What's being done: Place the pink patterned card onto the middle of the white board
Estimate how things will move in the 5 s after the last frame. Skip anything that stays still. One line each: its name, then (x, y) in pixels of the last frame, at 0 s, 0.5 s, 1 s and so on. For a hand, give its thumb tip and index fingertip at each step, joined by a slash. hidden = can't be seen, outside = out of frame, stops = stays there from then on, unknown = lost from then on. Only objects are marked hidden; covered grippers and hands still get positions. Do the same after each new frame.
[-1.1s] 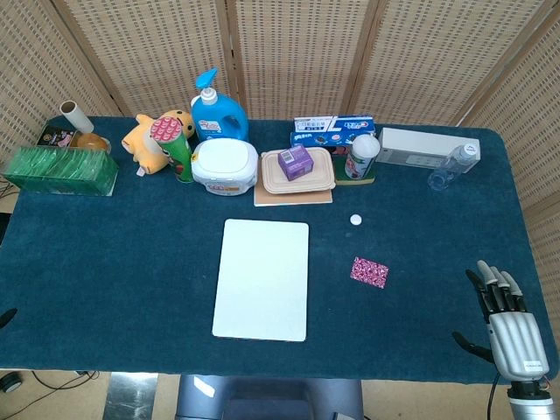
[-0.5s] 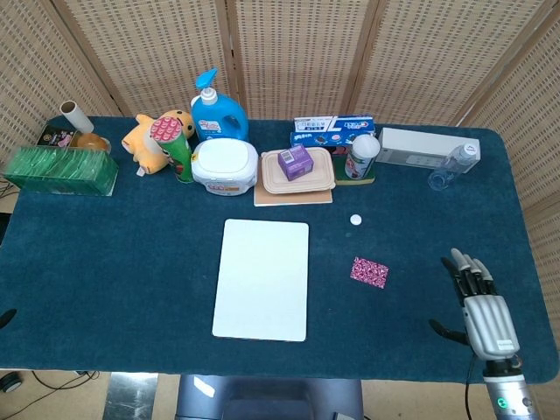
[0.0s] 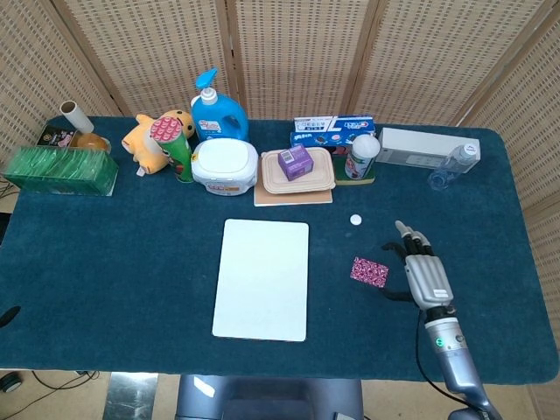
pink patterned card: (369, 272) (369, 272) (369, 272) (369, 272) (369, 272) (369, 272) (365, 273) (332, 270) (284, 270) (276, 263) (276, 263)
right robot hand: (382, 291)/(383, 248) (367, 292)/(366, 254) (360, 291)/(360, 256) (358, 289)/(360, 258) (361, 289)/(363, 257) (362, 289)/(364, 257) (358, 283)/(361, 261) (328, 282)/(328, 260) (281, 280)/(278, 259) (272, 283)/(264, 228) (316, 257)/(311, 214)

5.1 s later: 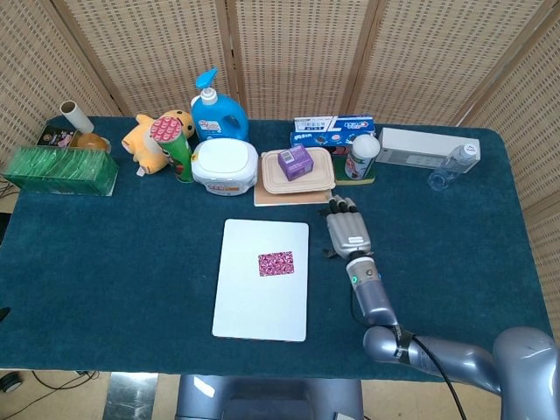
small white round magnet: hidden hidden (355, 220) (355, 220) (356, 220) (353, 225) (332, 240) (297, 259) (277, 266) stops
right robot hand: (325, 251)/(320, 211) (345, 237)/(343, 207) (354, 228)/(354, 208) (354, 228)/(355, 210) (354, 228)/(355, 213) (351, 232)/(352, 218) (332, 249)/(330, 233) (299, 268)/(295, 252) (279, 274)/(275, 259) (276, 273)/(272, 257) (281, 268)/(271, 232)

